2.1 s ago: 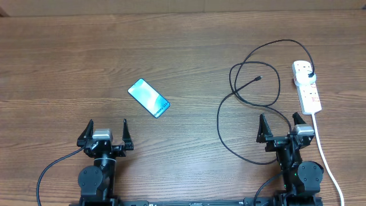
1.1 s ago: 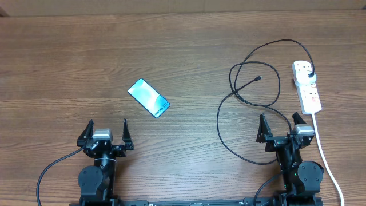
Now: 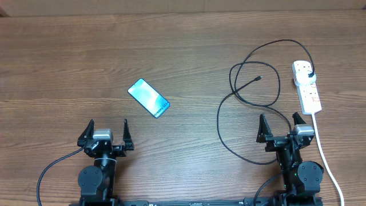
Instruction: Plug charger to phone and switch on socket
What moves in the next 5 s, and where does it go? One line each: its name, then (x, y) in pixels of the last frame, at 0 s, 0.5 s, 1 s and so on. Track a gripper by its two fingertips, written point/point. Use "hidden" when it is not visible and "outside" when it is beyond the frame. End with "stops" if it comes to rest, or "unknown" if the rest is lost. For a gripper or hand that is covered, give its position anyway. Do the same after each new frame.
robot's left gripper: (93, 121)/(125, 121) (94, 122)/(125, 121) (90, 126)/(122, 124) (92, 121)/(124, 119) (98, 105)/(129, 105) (106, 102)/(136, 104) (117, 104)/(145, 107) (115, 102)/(143, 100) (126, 94)/(155, 94) (123, 105)/(152, 103) (125, 109)/(155, 106)

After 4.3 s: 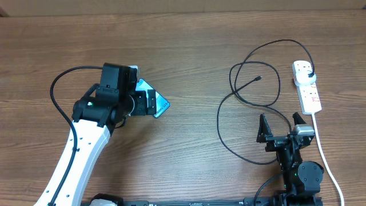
robot's left gripper: (125, 100)/(154, 99) (123, 109)/(152, 106) (127, 107)/(157, 103) (135, 96)/(162, 87) (140, 103)/(165, 91) (138, 94)/(162, 79) (129, 96)/(153, 79) (129, 98)/(152, 81) (143, 107)/(162, 89) stops

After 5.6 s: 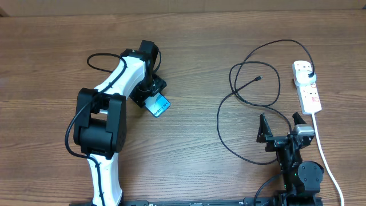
blue-screen smartphone: (149, 97) (150, 98) (150, 102) (149, 101) (151, 101) (155, 103) (157, 105) (159, 106) stops
robot's left gripper: (144, 105)/(158, 92) (143, 104)/(159, 94) (142, 106)/(159, 98) (141, 107)/(159, 99) (142, 106)/(161, 99) (148, 110)/(168, 103) (152, 112)/(171, 104) (152, 113)/(172, 106) stops

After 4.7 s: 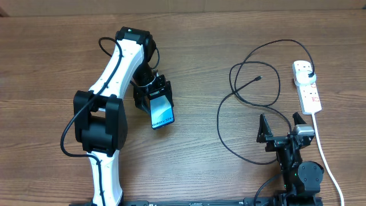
blue-screen smartphone: (160, 106) (162, 105) (162, 105) (163, 105) (164, 104) (166, 103) (168, 100) (169, 98) (169, 96) (171, 94) (176, 95)
robot's left gripper: (153, 113)/(172, 105) (156, 111)/(174, 104) (156, 111)/(175, 103) (156, 111)/(175, 103) (158, 110)/(176, 102) (161, 109)/(179, 99) (161, 109)/(179, 98) (166, 104)/(181, 91) (167, 103)/(182, 90) (168, 101)/(182, 87) (174, 102)/(189, 89)
robot's right gripper: (263, 115)/(294, 114) (258, 116)/(288, 111) (253, 119)/(272, 115) (249, 106)/(266, 108) (235, 109)/(247, 110) (238, 108)/(248, 118) (220, 110)/(232, 118) (202, 107)/(217, 117) (185, 99)/(198, 107) (182, 99)/(192, 106) (181, 95)/(189, 101)

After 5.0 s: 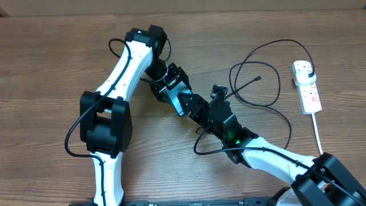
blue-screen smartphone: (177, 96) (179, 96) (182, 97) (183, 98) (184, 98) (206, 95) (207, 96) (204, 97) (201, 99) (194, 105) (183, 114)
robot's left gripper: (174, 102)/(189, 89) (177, 103)/(192, 90) (180, 104)/(196, 92) (180, 105)/(196, 92) (176, 107)/(194, 92) (157, 107)/(176, 86) (144, 97)/(168, 86) (117, 121)/(147, 112) (155, 124)/(167, 99) (168, 121)/(177, 95) (172, 115)/(177, 98)
robot's right gripper: (181, 95)/(189, 102) (183, 97)/(189, 102) (185, 100)/(189, 102) (187, 102)/(187, 102) (187, 102)/(187, 102) (209, 100)/(209, 100) (211, 96)/(212, 96) (209, 98)/(209, 98) (205, 102)/(205, 102) (197, 109)/(197, 109) (187, 118)/(187, 118)

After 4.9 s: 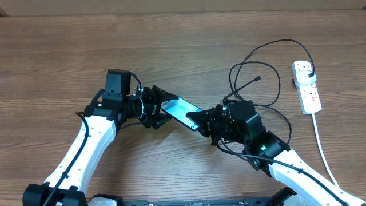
blue-screen smartphone: (184, 113) (181, 114) (179, 111) (177, 105) (162, 113) (164, 105) (172, 107) (174, 108) (174, 108) (174, 99) (174, 86)
black charger cable: (260, 97) (260, 97) (260, 97) (260, 97) (260, 97) (260, 97) (260, 97) (260, 97) (260, 97) (260, 99) (260, 105)
robot's left gripper: (171, 115)/(176, 97) (177, 116)/(182, 100) (179, 108)/(180, 103) (177, 101)/(178, 99) (156, 114)/(157, 113) (160, 99)/(160, 99) (173, 103)/(173, 103) (174, 104)/(174, 104) (174, 104)/(174, 104) (175, 97)/(175, 97) (176, 80)/(176, 80)
robot's right gripper: (188, 117)/(188, 117) (184, 116)/(184, 116) (183, 112)/(183, 113) (180, 110)/(181, 125) (207, 100)/(226, 114) (249, 69)/(273, 86) (243, 69)/(258, 79) (243, 76)/(253, 86) (248, 83)/(248, 84) (248, 82)/(248, 82) (237, 103)/(237, 103)

